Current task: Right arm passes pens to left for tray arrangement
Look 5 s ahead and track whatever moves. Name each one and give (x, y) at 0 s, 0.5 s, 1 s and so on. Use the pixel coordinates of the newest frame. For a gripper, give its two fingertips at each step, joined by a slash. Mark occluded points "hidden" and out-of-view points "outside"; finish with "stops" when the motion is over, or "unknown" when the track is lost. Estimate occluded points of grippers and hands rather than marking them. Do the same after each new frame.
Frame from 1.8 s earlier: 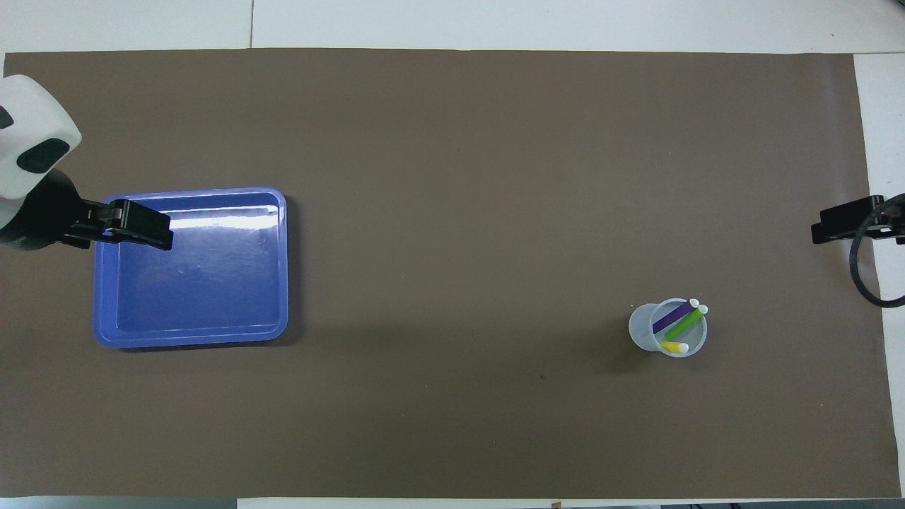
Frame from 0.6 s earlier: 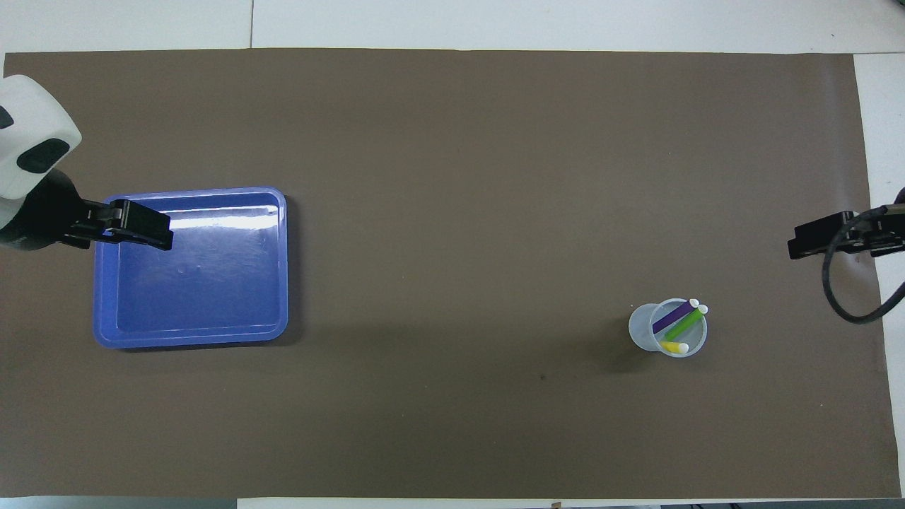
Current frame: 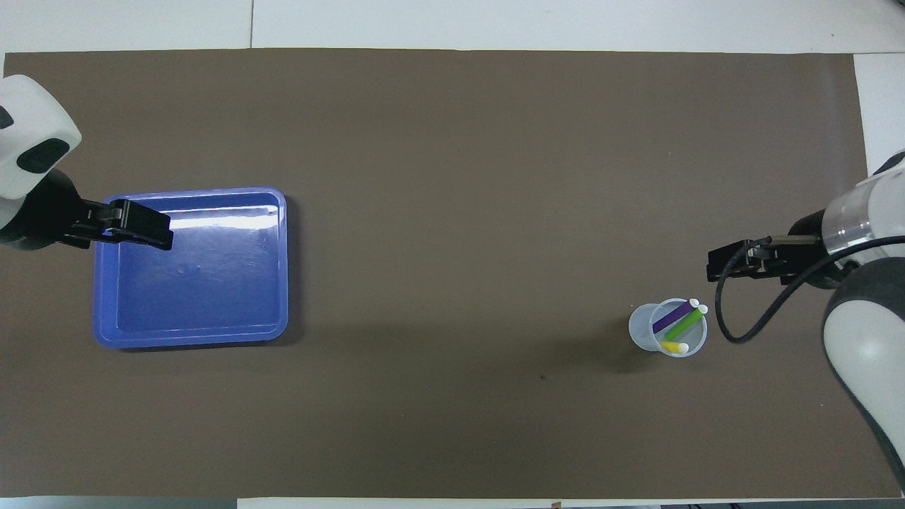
yellow pen: (669, 345) (669, 345) (669, 345) hidden hidden hidden (669, 342) (676, 334) (707, 288) (585, 242) (499, 224)
robot's left gripper: (163, 239)/(86, 238) (163, 239)/(86, 238) (163, 239)/(86, 238) (163, 239)/(86, 238) (163, 239)/(86, 238) (163, 239)/(86, 239) (156, 239)/(79, 239) (151, 241)/(73, 242) (144, 242)/(67, 245) (180, 242)/(108, 264) (270, 199)/(229, 264)
robot's right gripper: (756, 293)/(693, 289) (719, 324)/(661, 324) (703, 334)/(649, 335) (694, 344)/(644, 348) (695, 345)/(651, 349) (690, 346)/(658, 349) (679, 348)/(669, 349) (698, 337)/(687, 338) (714, 282)/(702, 282) (593, 242)/(585, 236) (507, 243)/(501, 233)

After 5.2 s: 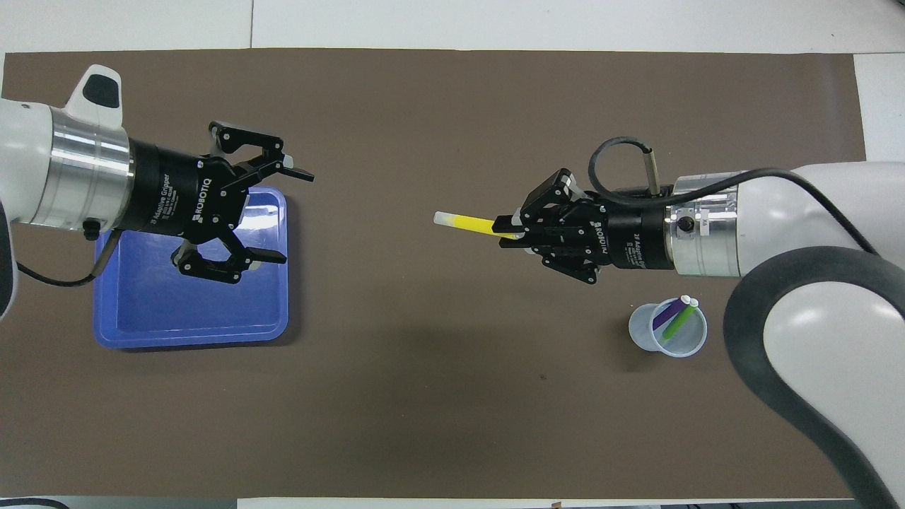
yellow pen: (475, 225) (454, 235) (431, 247) (428, 249) (428, 249) (428, 249) (428, 249) (428, 250) (423, 242) (395, 227) (324, 247)
robot's left gripper: (304, 177)/(279, 252) (374, 182)/(358, 256) (405, 184)/(394, 258) (425, 201)/(414, 272) (432, 216)/(430, 282) (426, 220)/(426, 279) (429, 224)/(429, 266) (431, 237)/(431, 251) (425, 227)/(426, 241) (391, 208)/(391, 222) (319, 227)/(315, 238)
robot's right gripper: (502, 239)/(497, 228) (476, 251)/(470, 240) (452, 263)/(446, 253) (453, 263)/(447, 253) (453, 263)/(447, 253) (454, 263)/(448, 253) (454, 263)/(448, 253) (456, 262)/(450, 252) (463, 269)/(447, 243) (554, 302)/(501, 275) (682, 278)/(626, 285)

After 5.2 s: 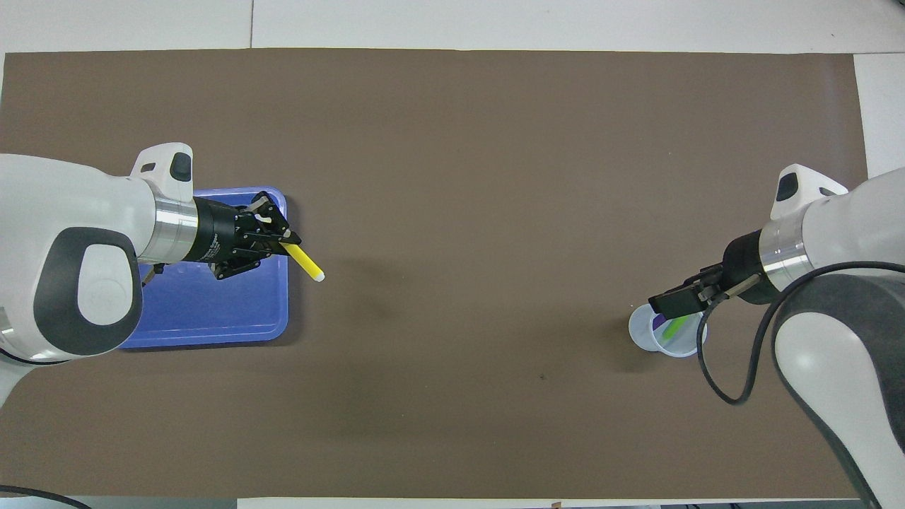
yellow pen: (297, 255) (261, 257) (235, 260) (235, 270) (239, 272) stops
purple pen: (666, 315) (666, 315) (666, 315) (666, 315) (666, 315) (666, 315) (666, 315) (673, 309) (676, 300) (587, 294) (546, 283)
robot's left gripper: (296, 236)/(290, 244) (246, 241)/(237, 244) (242, 246)/(232, 246) (240, 261)/(230, 262) (245, 263)/(235, 264) (255, 259)/(225, 263) (264, 250)/(214, 257) (267, 239)/(213, 245) (295, 219)/(243, 250) (313, 192)/(280, 254) (353, 177)/(347, 251)
robot's right gripper: (702, 276)/(653, 301) (686, 275)/(666, 327) (684, 277)/(681, 322) (700, 286)/(697, 324) (690, 286)/(686, 318) (683, 286)/(680, 315) (682, 295)/(680, 306) (687, 293)/(685, 304) (718, 283)/(713, 294) (629, 284)/(619, 287) (558, 268)/(547, 266)

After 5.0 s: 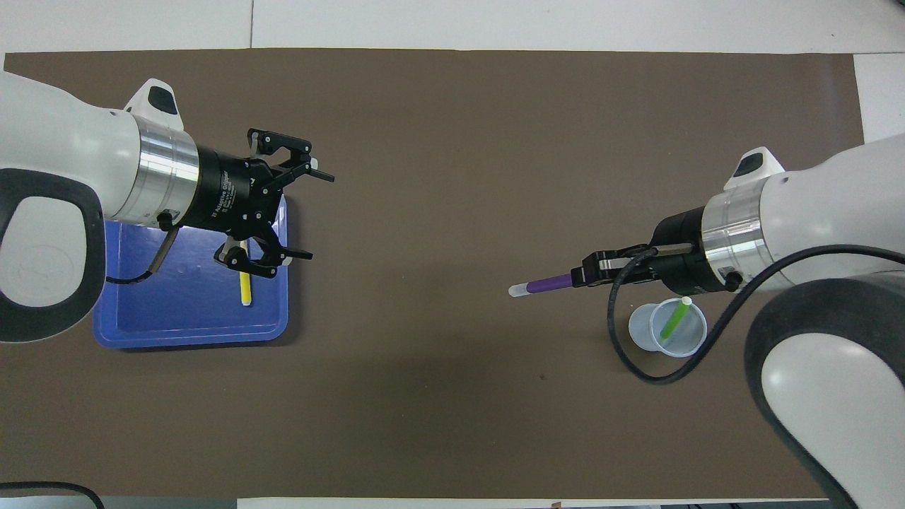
purple pen: (549, 284) (480, 261) (443, 263) (444, 266) (444, 267) (444, 267) (444, 265) (443, 267) (437, 263) (398, 253) (310, 254)
robot's left gripper: (352, 176)/(345, 251) (389, 191)/(394, 264) (431, 223)/(436, 296) (435, 230)/(442, 299) (433, 225)/(444, 289) (441, 238)/(447, 276) (445, 250)/(448, 269) (447, 256)/(448, 271) (441, 251)/(443, 265) (414, 236)/(416, 250) (314, 241)/(310, 252)
robot's right gripper: (559, 269)/(548, 267) (505, 261)/(495, 256) (472, 271)/(462, 265) (474, 272)/(463, 267) (474, 273)/(464, 268) (474, 273)/(464, 268) (475, 272)/(465, 266) (477, 267)/(467, 262) (497, 288)/(463, 270) (604, 298)/(544, 279) (740, 281)/(679, 273)

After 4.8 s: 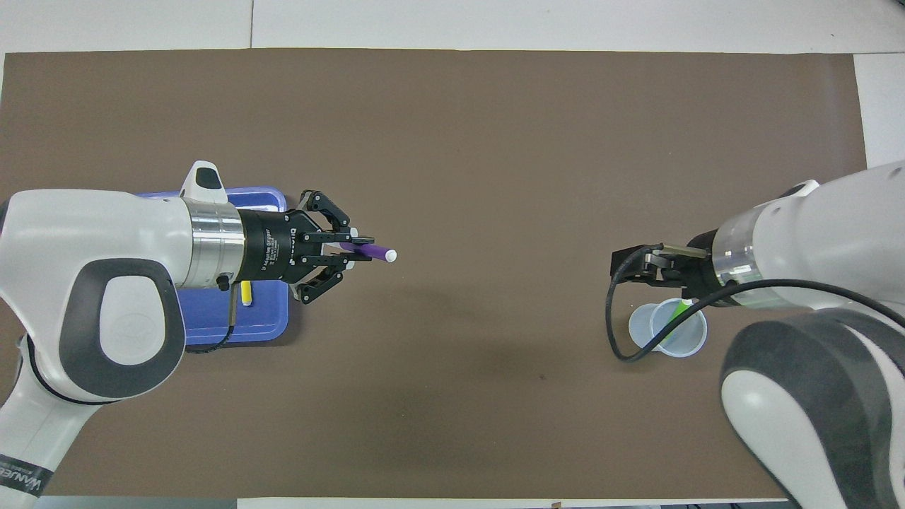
purple pen: (361, 249) (251, 261) (198, 270) stops
green pen: (672, 325) (672, 325) (672, 325) (672, 325) (672, 325) (672, 325) (672, 324) (672, 324) (673, 324) (691, 295) (536, 263)
robot's left gripper: (365, 238)/(363, 251) (255, 250)/(247, 258) (195, 261)/(185, 263) (202, 271)/(192, 273) (207, 273)/(197, 275) (222, 266)/(174, 276) (221, 252)/(170, 262) (258, 217)/(206, 245) (315, 200)/(279, 258) (368, 211)/(344, 281) (363, 196)/(355, 269)
robot's right gripper: (684, 289)/(619, 275) (727, 289)/(671, 288) (720, 301)/(687, 304) (706, 301)/(678, 303) (703, 301)/(673, 303) (697, 301)/(672, 304) (683, 297)/(659, 300) (682, 297)/(666, 300) (681, 300)/(672, 301) (730, 264)/(718, 265) (588, 230)/(578, 225)

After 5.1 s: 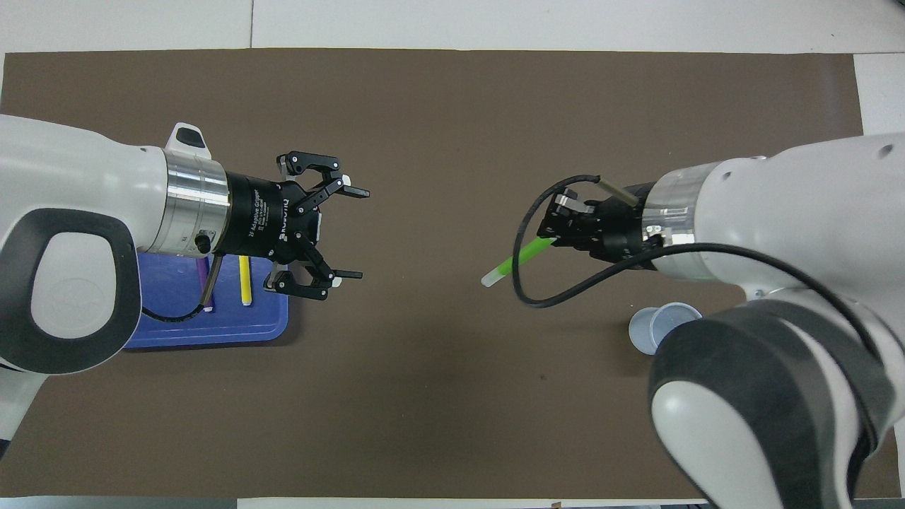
green pen: (518, 260) (477, 263) (443, 265) (428, 266) (428, 266) (430, 266) (429, 261) (408, 243) (326, 236) (241, 257) (177, 269)
robot's left gripper: (362, 195)/(355, 269) (376, 201)/(379, 275) (405, 218)/(421, 288) (408, 228)/(427, 296) (414, 236)/(434, 300) (425, 252)/(433, 278) (426, 255)/(430, 267) (407, 237)/(412, 249) (343, 224)/(345, 236) (236, 242)/(232, 251) (166, 253)/(157, 256)
robot's right gripper: (567, 233)/(557, 227) (466, 250)/(457, 241) (467, 250)/(458, 242) (468, 253)/(459, 245) (468, 253)/(459, 245) (469, 253)/(460, 244) (469, 250)/(460, 241) (504, 274)/(464, 236) (653, 267)/(591, 242) (801, 256)/(727, 254) (849, 266)/(776, 265)

